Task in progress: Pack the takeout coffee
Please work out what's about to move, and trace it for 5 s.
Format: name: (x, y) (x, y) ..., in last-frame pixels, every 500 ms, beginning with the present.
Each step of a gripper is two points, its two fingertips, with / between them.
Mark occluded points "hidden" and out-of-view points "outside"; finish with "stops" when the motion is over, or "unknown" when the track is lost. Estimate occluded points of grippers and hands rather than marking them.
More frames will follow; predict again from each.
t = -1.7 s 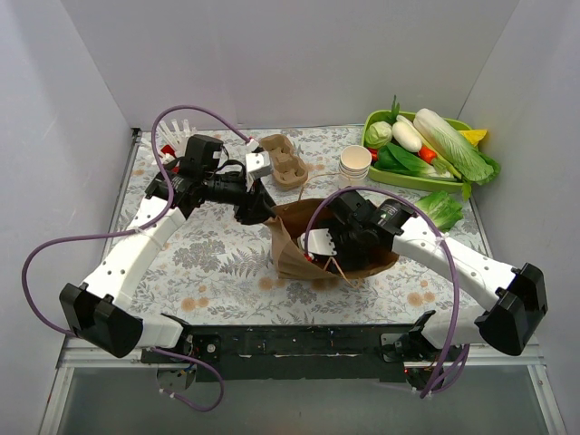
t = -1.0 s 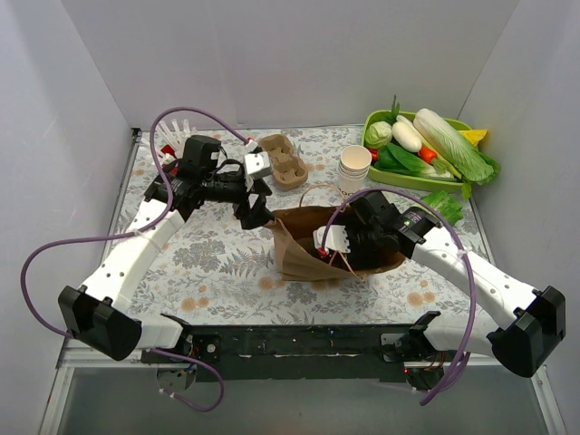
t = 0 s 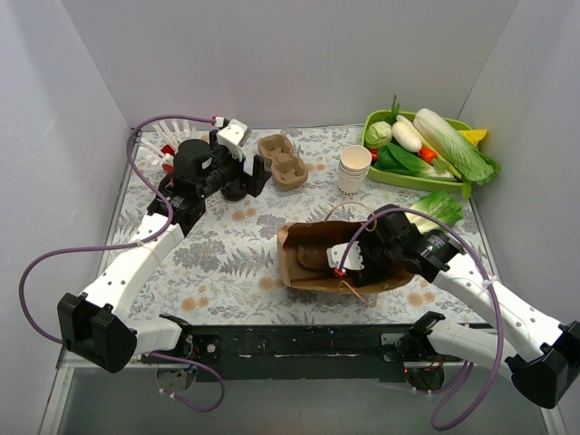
brown paper bag: (343, 257) (345, 270) (348, 275) (348, 264) (344, 256) (349, 256) (358, 269) (361, 274) (360, 272) (355, 267) (350, 250)
robot's left gripper: (244, 155)/(272, 172) (247, 162)/(273, 180) (250, 165)/(275, 182) (251, 168)/(277, 185) (254, 173)/(278, 189) (254, 173)/(278, 190) (254, 170)/(277, 190) (257, 176)/(279, 197) (259, 179)/(280, 199) stops
robot's right gripper: (362, 268)/(357, 240) (367, 272)/(361, 243) (368, 274)/(364, 244) (364, 273)/(360, 244) (359, 273)/(353, 245) (362, 274)/(355, 246) (370, 279)/(363, 250) (375, 281)/(367, 253) (374, 281)/(367, 252) (372, 271)/(366, 241) (353, 264)/(347, 233)

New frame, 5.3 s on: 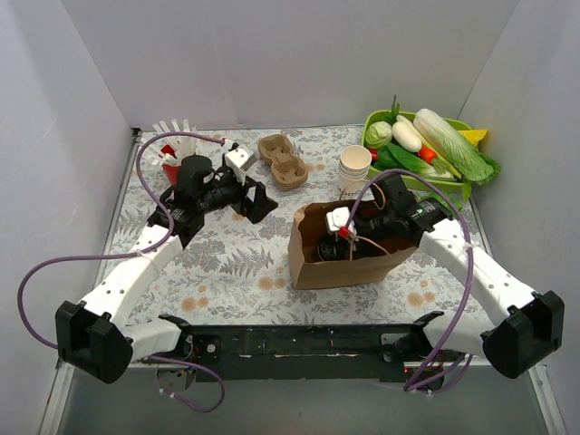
brown paper bag: (347, 246) (344, 241) (342, 241) (341, 244) (341, 247) (343, 250) (345, 251) (344, 247) (335, 239) (324, 230) (317, 229)
black coffee cup: (333, 250) (333, 253) (333, 255) (333, 256) (333, 257) (335, 256) (335, 256) (334, 254) (326, 247) (315, 239) (307, 237)
robot's left gripper: (257, 183)/(278, 203) (252, 185)/(274, 204) (252, 186)/(275, 206) (253, 181)/(275, 203) (257, 178)/(277, 203) (273, 171)/(289, 195) (313, 180)/(321, 204) (322, 185)/(326, 195) (323, 189)/(324, 190) (313, 180)/(313, 182) (304, 179)/(305, 180)
robot's right gripper: (337, 263)/(331, 234) (334, 267)/(325, 240) (330, 270)/(321, 244) (336, 270)/(327, 241) (337, 258)/(329, 224) (338, 240)/(333, 202) (348, 208)/(357, 166) (366, 191)/(388, 152) (368, 168)/(397, 136) (357, 169)/(385, 137) (358, 187)/(383, 153)

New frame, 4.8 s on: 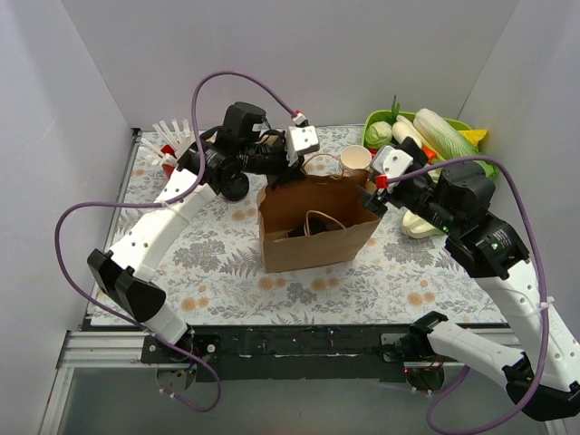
brown paper bag: (317, 224) (316, 237) (315, 244) (314, 241) (313, 238) (313, 237) (313, 238) (311, 241) (307, 243) (304, 240) (301, 237)
black coffee cup: (308, 234) (305, 242) (303, 247) (303, 246) (303, 246) (302, 245) (302, 244) (302, 242) (301, 239) hidden hidden
robot's left gripper: (306, 176)/(307, 177) (303, 203)/(303, 204) (304, 228)/(304, 230) (298, 238)/(299, 239) (302, 226)/(303, 227) (304, 223)/(304, 225) (307, 218)/(308, 219) (310, 212)/(311, 213) (308, 216)/(309, 216) (305, 203)/(306, 204) (302, 196)/(302, 197)
robot's right gripper: (358, 183)/(384, 148) (365, 190)/(392, 158) (366, 188)/(394, 160) (361, 185)/(387, 157) (354, 227)/(357, 198) (346, 235)/(345, 225) (337, 237)/(336, 235) (317, 275)/(316, 272) (301, 263)/(292, 246) (297, 248)/(289, 227) (298, 244)/(293, 220)

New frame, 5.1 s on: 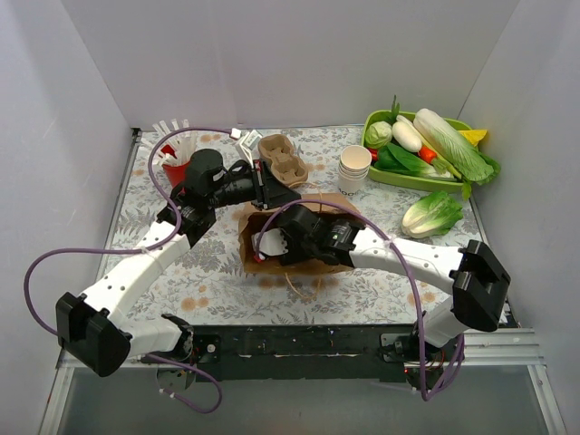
brown paper bag: (299, 235) (299, 231) (299, 226) (299, 225) (300, 227) (301, 230) (304, 229) (306, 224) (304, 225) (300, 225) (297, 228)
robot's left gripper: (300, 195)/(301, 195) (300, 194)/(300, 194) (298, 192)/(299, 192) (295, 185)/(296, 185) (298, 182)/(298, 182) (303, 189)/(304, 189) (304, 190)/(304, 190) (305, 193)/(306, 193) (306, 195)/(306, 195) (304, 197)/(305, 197) (300, 194)/(301, 194)
robot's right gripper: (302, 241)/(298, 216) (293, 241)/(290, 212) (301, 230)/(299, 204) (313, 224)/(311, 203) (323, 225)/(322, 211) (322, 228)/(321, 211) (331, 244)/(325, 221) (327, 240)/(318, 224) (318, 229)/(314, 225) (315, 221)/(315, 221) (314, 218)/(311, 204)

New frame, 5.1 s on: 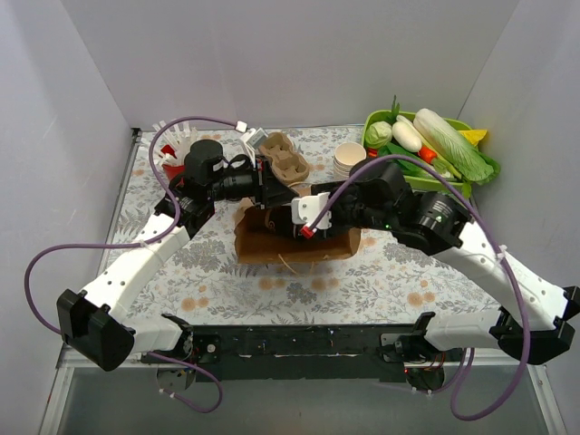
brown paper bag: (297, 229) (296, 235) (298, 235) (298, 236) (292, 231) (286, 228) (285, 233) (285, 233) (291, 229) (294, 220) (297, 212)
black coffee cup: (288, 223) (288, 224) (285, 231) (282, 237) (277, 238) hidden hidden hidden hidden hidden (285, 221)
robot's left gripper: (299, 196)/(300, 196) (298, 200)/(299, 201) (267, 193)/(278, 217) (280, 216)/(281, 233) (279, 222)/(277, 251) (283, 223)/(279, 253) (285, 225)/(280, 257) (296, 228)/(290, 254) (297, 224)/(295, 249) (303, 185)/(308, 204) (297, 199)/(301, 219)
robot's right gripper: (315, 215)/(315, 191) (326, 228)/(327, 203) (323, 205)/(323, 205) (322, 205)/(322, 205) (316, 204)/(316, 204) (315, 212)/(315, 212) (314, 220)/(314, 220) (314, 224)/(314, 224) (317, 223)/(317, 223) (328, 202)/(328, 202) (332, 199)/(332, 199)

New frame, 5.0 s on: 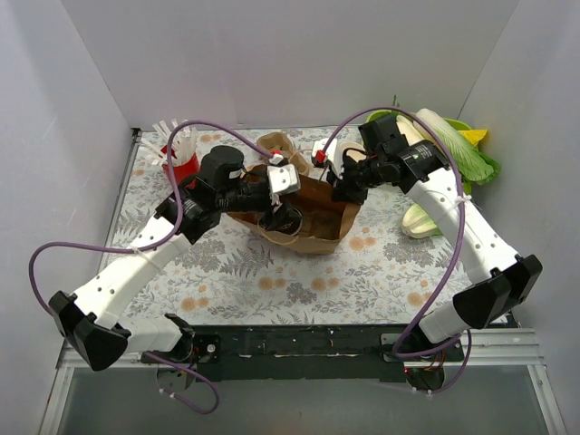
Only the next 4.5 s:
brown paper bag: (297, 212) (297, 223) (297, 228) (299, 229) (300, 222) (299, 209) (304, 206) (305, 199) (301, 192) (301, 189)
black coffee cup: (285, 220) hidden hidden (294, 234) (300, 225) (310, 209) (301, 198) (306, 187) (313, 180) (314, 175)
robot's left gripper: (297, 196)/(302, 216) (301, 216)/(300, 237) (290, 212)/(287, 240) (286, 224)/(286, 236) (288, 221)/(288, 223) (292, 197)/(292, 199) (273, 186)/(274, 188) (279, 182)/(279, 183) (289, 172)/(290, 173) (292, 165)/(293, 167)
robot's right gripper: (332, 198)/(332, 198) (337, 212)/(337, 212) (328, 217)/(328, 217) (329, 217)/(329, 217) (330, 212)/(330, 212) (333, 187)/(333, 187) (335, 185)/(339, 171) (334, 169)/(342, 139) (316, 207)/(314, 173) (315, 194)/(314, 158)

